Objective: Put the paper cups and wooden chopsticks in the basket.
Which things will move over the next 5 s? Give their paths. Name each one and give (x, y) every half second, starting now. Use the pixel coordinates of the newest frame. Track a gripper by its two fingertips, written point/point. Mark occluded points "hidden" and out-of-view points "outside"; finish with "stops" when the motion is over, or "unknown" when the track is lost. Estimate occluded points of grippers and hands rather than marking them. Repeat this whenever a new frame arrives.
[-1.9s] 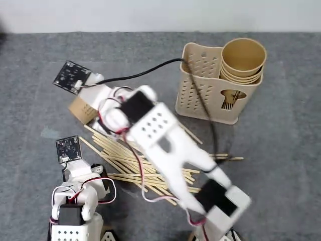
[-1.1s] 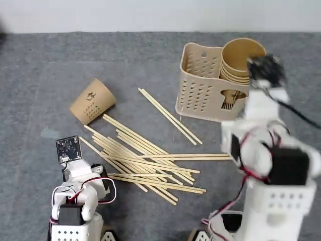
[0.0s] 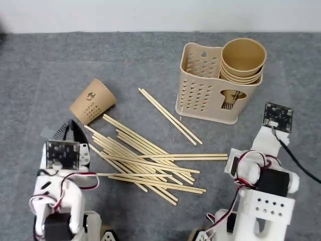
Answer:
brown paper cup: (93, 101) (93, 101) (93, 101) (93, 101) (91, 100) (91, 100) (91, 100) (95, 102) (96, 101) (98, 80) (104, 29)
left gripper: (69, 120)/(72, 119) (49, 108)/(58, 109) (68, 98)/(88, 107) (77, 98)/(97, 113) (75, 102)/(92, 116) (75, 102)/(92, 116) (72, 97)/(90, 110) (78, 103)/(96, 120) (80, 105)/(98, 121) (83, 88)/(103, 103) (89, 44)/(114, 55)

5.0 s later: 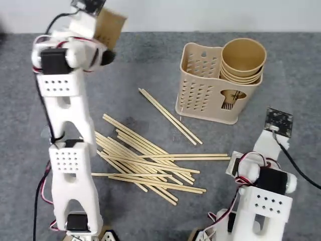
brown paper cup: (104, 29) (167, 8) (227, 19) (247, 23) (250, 24) (246, 20) (246, 22) (247, 32) (247, 46) (244, 59) (243, 61)
left gripper: (89, 44)/(114, 55) (156, 23)/(189, 27) (213, 36)/(246, 45) (231, 41)/(264, 51) (235, 41)/(268, 51) (229, 36)/(262, 46) (229, 35)/(263, 46) (227, 45)/(261, 61) (222, 38)/(263, 63) (216, 25)/(267, 53) (193, 33)/(248, 60)

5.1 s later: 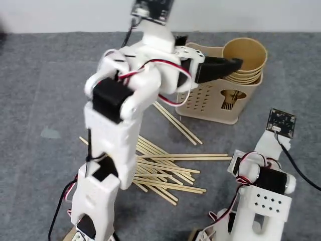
wooden chopstick: (183, 156) (183, 156) (183, 156) (183, 156) (183, 156) (183, 156) (182, 157) (181, 158) (182, 156) (177, 107) (184, 97)
wooden chopstick: (198, 159) (198, 159) (198, 159) (198, 159) (198, 159) (198, 159) (197, 163) (196, 169) stops
left gripper: (188, 36)/(243, 62) (153, 16)/(161, 19) (40, 33)/(47, 35) (51, 109)/(56, 110) (78, 134)/(83, 135) (85, 143)/(89, 144) (87, 145)/(91, 146) stops
right gripper: (244, 171)/(250, 172) (244, 171)/(250, 172) (240, 171)/(246, 171) (212, 170)/(219, 165) (192, 164)/(200, 154) (180, 162)/(184, 150) (177, 161)/(181, 152) (177, 159)/(179, 154) (176, 155)/(178, 151) (179, 112)/(182, 108) (189, 85)/(198, 82)

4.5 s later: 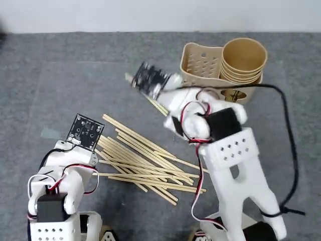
wooden chopstick: (177, 107) (184, 97) (191, 88) (198, 82) (201, 87) stops
wooden chopstick: (198, 168) (198, 168) (198, 168) (198, 168) (198, 168) (198, 168) (198, 168) (200, 164) (202, 160) stops
wooden chopstick: (160, 183) (160, 183) (160, 183) (160, 183) (160, 183) (160, 183) (160, 183) (160, 170) (158, 161) (155, 157) (147, 133)
wooden chopstick: (155, 185) (155, 185) (155, 185) (155, 185) (155, 185) (155, 185) (155, 185) (155, 175) (156, 168) (140, 168) (128, 170)
wooden chopstick: (126, 175) (126, 175) (126, 175) (126, 175) (126, 175) (126, 175) (126, 175) (126, 172) (126, 169) (122, 164) (113, 154)
wooden chopstick: (153, 167) (153, 167) (153, 167) (153, 167) (153, 167) (153, 167) (153, 167) (154, 158) (154, 138) (153, 132) (153, 132)
wooden chopstick: (144, 170) (144, 170) (144, 170) (144, 170) (144, 170) (144, 170) (144, 170) (145, 166) (145, 161) (143, 155) (139, 147)
left gripper: (89, 146)/(93, 147) (89, 146)/(93, 147) (89, 146)/(93, 147) (88, 145)/(92, 146) (97, 145)/(102, 151) (118, 155)/(120, 173) (124, 163)/(124, 187) (126, 165)/(127, 178) (125, 165)/(126, 172) (120, 159)/(121, 164) (112, 140)/(114, 145)
right gripper: (179, 112)/(182, 108) (189, 85)/(198, 82) (200, 58)/(214, 57) (212, 47)/(229, 47) (224, 96)/(239, 94) (236, 121)/(248, 121) (246, 127)/(258, 128) (246, 127)/(258, 128) (246, 127)/(258, 128) (246, 127)/(258, 128) (250, 128)/(262, 130)

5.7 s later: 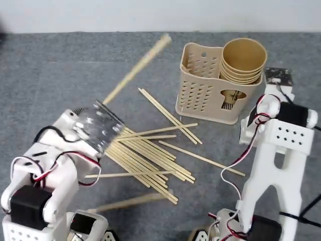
wooden chopstick: (202, 158) (202, 158) (202, 158) (202, 158) (202, 158) (202, 158) (202, 158) (202, 158) (202, 158) (196, 162) (193, 142)
wooden chopstick: (129, 77) (145, 38) (161, 23) (188, 42) (198, 68) stops
wooden chopstick: (128, 174) (133, 232) stops
wooden chopstick: (128, 203) (130, 212) (131, 222) stops
left gripper: (98, 103)/(103, 107) (132, 69)/(139, 71) (159, 44)/(167, 44) (185, 47)/(199, 50) (179, 52)/(200, 55) (115, 51)/(136, 50) (93, 82)/(108, 80) (71, 112)/(79, 110) (72, 125)/(77, 123) (72, 125)/(77, 123) (74, 129)/(79, 127)
right gripper: (252, 133)/(264, 135) (250, 136)/(262, 138) (250, 136)/(262, 138) (248, 140)/(261, 142) (245, 141)/(258, 143) (231, 141)/(243, 140) (204, 145)/(216, 140) (178, 149)/(189, 140) (170, 150)/(180, 141) (171, 147)/(174, 143) (169, 124)/(173, 120)

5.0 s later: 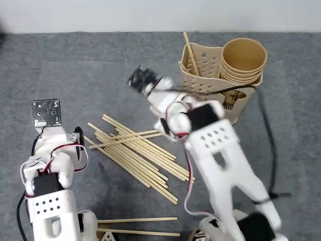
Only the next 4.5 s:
wooden chopstick: (193, 142) (197, 71) (211, 49) (201, 68) (196, 69) stops
wooden chopstick: (152, 132) (152, 132) (152, 132) (152, 132) (152, 132) (152, 132) (152, 132) (152, 131) (151, 132) (149, 146)
wooden chopstick: (132, 139) (132, 139) (132, 139) (132, 139) (132, 139) (132, 139) (132, 139) (132, 139) (131, 140) (127, 151)
pile of wooden chopsticks: (140, 157) (140, 157) (140, 157) (140, 157) (140, 157) (140, 157) (140, 157) (140, 157) (138, 160) (132, 170)
left gripper: (74, 129)/(79, 127) (77, 131)/(82, 129) (84, 132)/(89, 130) (85, 132)/(90, 130) (89, 124)/(97, 124) (111, 124)/(122, 132) (134, 127)/(144, 139) (145, 129)/(153, 141) (146, 132)/(150, 138) (140, 144)/(143, 150)
right gripper: (169, 124)/(173, 120) (185, 38)/(193, 36) (207, 1)/(221, 1) (209, 3)/(233, 5) (217, 55)/(236, 53) (219, 111)/(234, 110) (232, 119)/(246, 120) (237, 122)/(251, 124) stops

